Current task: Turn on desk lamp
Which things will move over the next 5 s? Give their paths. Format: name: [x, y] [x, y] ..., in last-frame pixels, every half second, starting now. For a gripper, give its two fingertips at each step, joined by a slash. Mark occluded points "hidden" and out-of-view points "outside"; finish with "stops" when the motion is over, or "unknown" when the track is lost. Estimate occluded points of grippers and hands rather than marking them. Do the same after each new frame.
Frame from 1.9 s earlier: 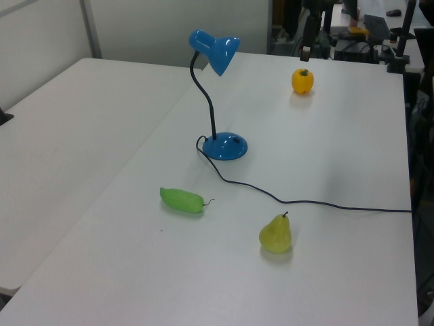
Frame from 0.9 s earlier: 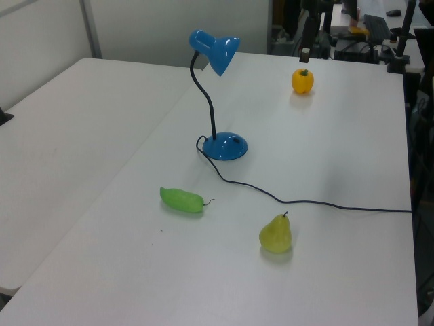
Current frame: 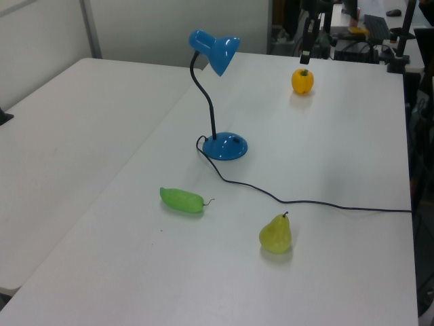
gripper: [305, 64]/[305, 65] [304, 69]/[304, 69] [294, 92]/[294, 92] [271, 111]/[271, 111] [252, 125]/[252, 125] [240, 134]/[240, 134] [236, 140]/[236, 140] stops

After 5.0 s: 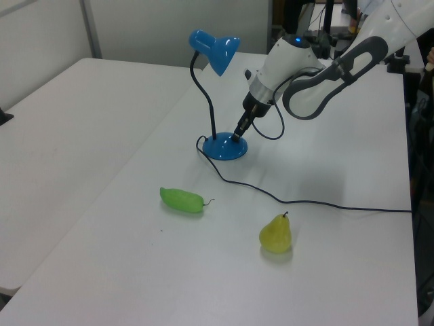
gripper: [235, 140]/[235, 140] [234, 140]/[234, 140] [234, 140]/[234, 140] [235, 138]/[235, 139] [235, 138]/[235, 139] [235, 138]/[235, 139] [234, 139]/[234, 139] [234, 139]/[234, 139] [236, 134]/[235, 134] [248, 131]/[248, 132] [288, 123]/[285, 133]

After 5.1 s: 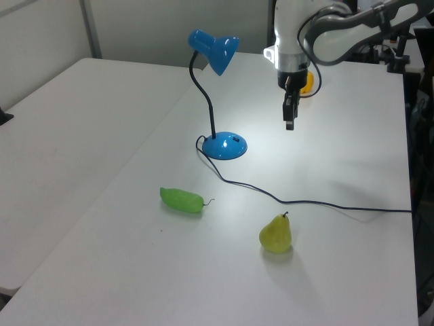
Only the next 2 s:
gripper: [292, 120]/[289, 131] [312, 78]/[304, 92] [323, 55]/[314, 65] [316, 40]/[306, 47] [308, 45]/[300, 55]

